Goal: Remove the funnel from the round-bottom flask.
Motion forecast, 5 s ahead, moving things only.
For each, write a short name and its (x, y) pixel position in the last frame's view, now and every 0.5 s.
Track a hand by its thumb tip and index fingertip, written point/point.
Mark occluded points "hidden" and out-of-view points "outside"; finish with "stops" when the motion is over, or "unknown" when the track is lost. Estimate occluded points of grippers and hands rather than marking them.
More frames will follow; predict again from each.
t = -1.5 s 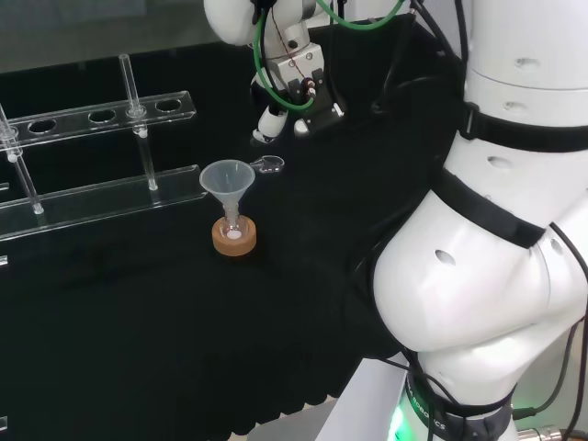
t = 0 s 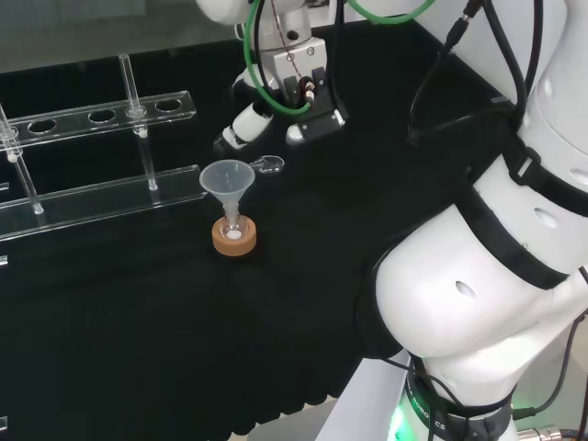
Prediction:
translucent plastic funnel: (228, 186) (228, 186) (228, 186) (228, 186) (228, 186) (229, 186) (231, 187) (233, 186) (230, 183) (230, 171) (225, 154)
five-fingered robot hand: (219, 149)/(235, 101) (205, 170)/(221, 118) (198, 187)/(210, 132) (203, 195)/(208, 141) (210, 203)/(207, 150) (215, 210)/(209, 158) (220, 214)/(214, 165) (222, 212)/(219, 169) (219, 208)/(218, 169) (220, 198)/(219, 158) (214, 183)/(214, 142)

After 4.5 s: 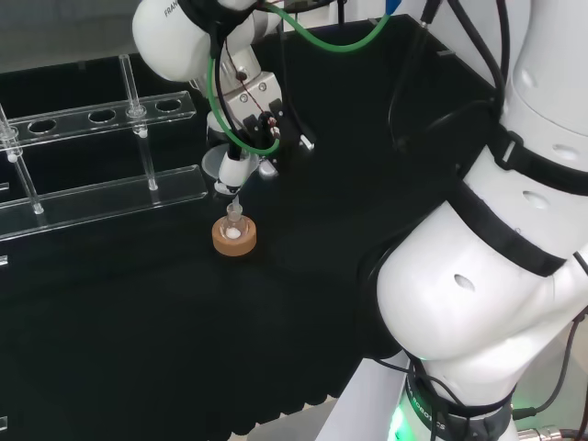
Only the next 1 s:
translucent plastic funnel: (230, 171) (225, 154) (220, 127)
five-fingered robot hand: (220, 198)/(219, 158) (214, 183)/(214, 142) (207, 160)/(208, 117)

